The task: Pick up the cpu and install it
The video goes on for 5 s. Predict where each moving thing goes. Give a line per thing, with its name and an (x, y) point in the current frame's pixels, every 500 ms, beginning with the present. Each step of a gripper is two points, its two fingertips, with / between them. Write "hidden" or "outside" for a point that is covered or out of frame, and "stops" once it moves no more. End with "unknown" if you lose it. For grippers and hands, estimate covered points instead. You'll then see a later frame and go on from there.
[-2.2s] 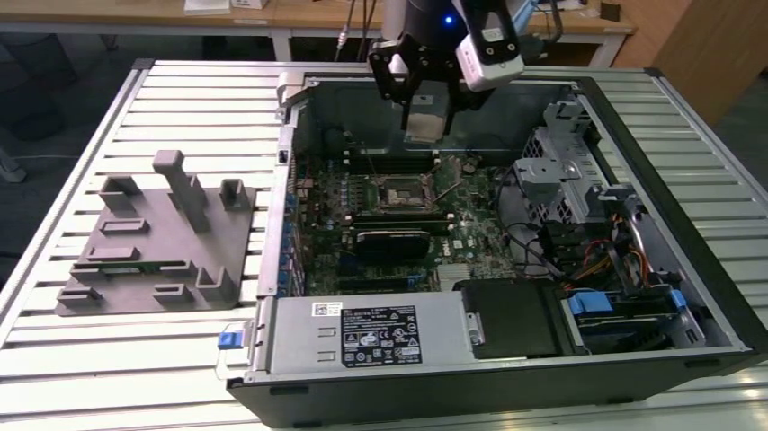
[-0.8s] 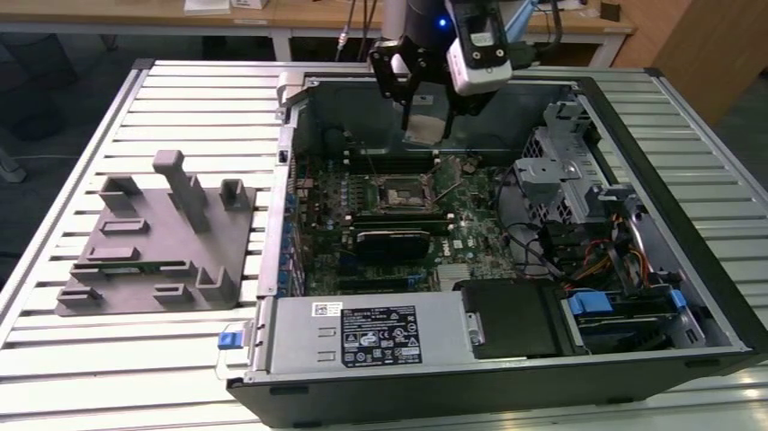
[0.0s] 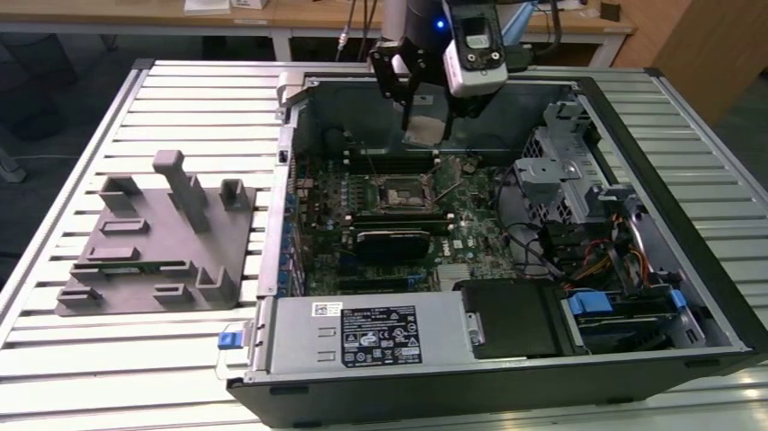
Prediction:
gripper: (442, 143)/(408, 135) (442, 144)/(409, 135) (443, 145)/(409, 135) (443, 147)/(410, 136) (443, 150)/(412, 137) (443, 152)/(413, 137) (442, 155)/(414, 139) (442, 158)/(416, 140) (441, 160)/(417, 141) stops

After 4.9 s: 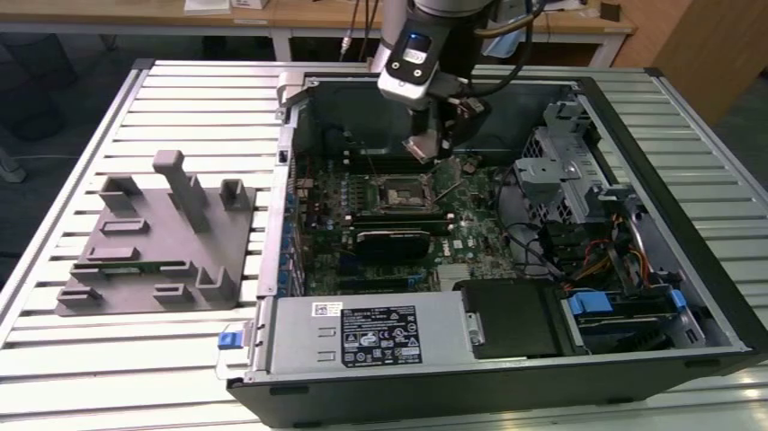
square silver CPU: (425, 146) (425, 148) (425, 149) (425, 151) (424, 154) (424, 156) (423, 158) (421, 159) (420, 161) (418, 163) (415, 165)
gripper: (440, 163)/(420, 142) (439, 165)/(421, 143) (438, 166)/(421, 144) (437, 169)/(422, 147) (435, 173)/(422, 150) (433, 176)/(422, 153) (431, 181)/(422, 158) (429, 182)/(422, 159) (427, 181)/(420, 159) (424, 181)/(417, 159) (420, 183)/(415, 161)

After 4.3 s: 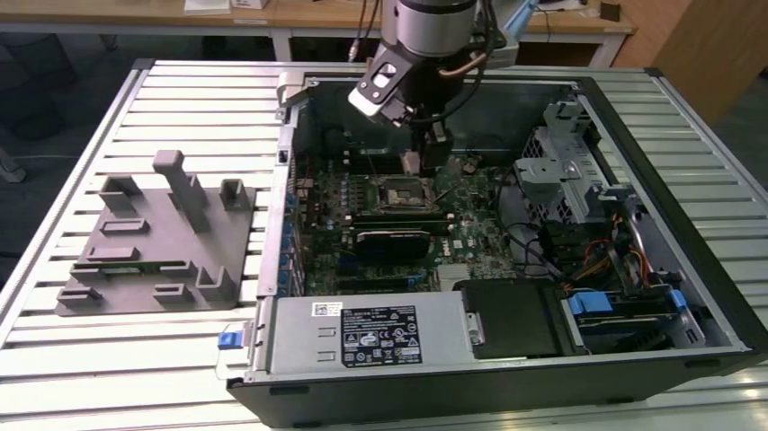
square silver CPU: (419, 162) (416, 164) (413, 167) (411, 170) (409, 172) (408, 175) (408, 177) (407, 179) (406, 181) stops
gripper: (425, 181)/(419, 159) (422, 182)/(416, 160) (419, 184)/(414, 162) (416, 187)/(411, 165) (414, 190)/(409, 169) (413, 192)/(408, 170) (410, 195)/(406, 173) (410, 198)/(405, 176) stops

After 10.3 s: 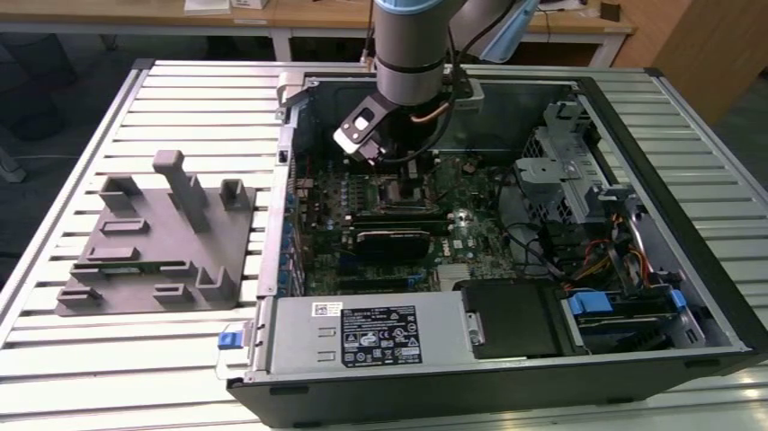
gripper: (406, 201)/(403, 189) (405, 195)/(404, 192) (405, 193)/(404, 192) (405, 191)/(405, 190) (405, 189)/(405, 189) (405, 187)/(405, 187) (405, 185)/(405, 185) (405, 183)/(405, 183) (406, 181)/(405, 181) (406, 175)/(406, 174) (407, 168)/(407, 167)

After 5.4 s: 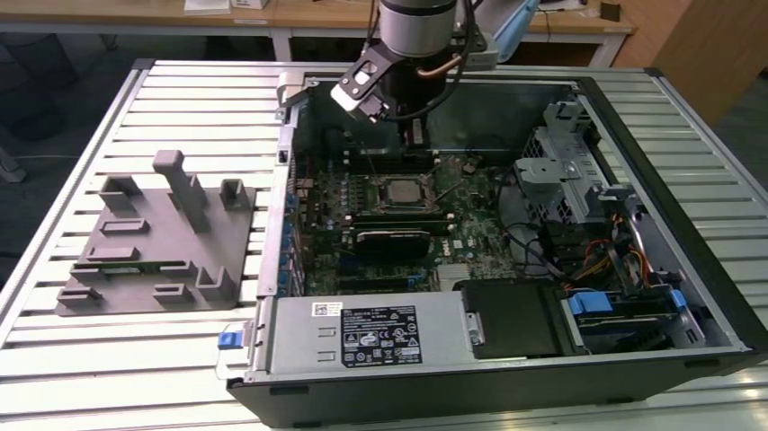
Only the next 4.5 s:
gripper: (407, 169)/(407, 169) (410, 169)/(410, 169) (417, 169)/(417, 169) (420, 169)/(420, 169) (421, 165)/(421, 165) (421, 164)/(421, 164) (422, 164)/(422, 164) (429, 164)/(429, 164) (434, 164)/(434, 164) (439, 164)/(439, 164)

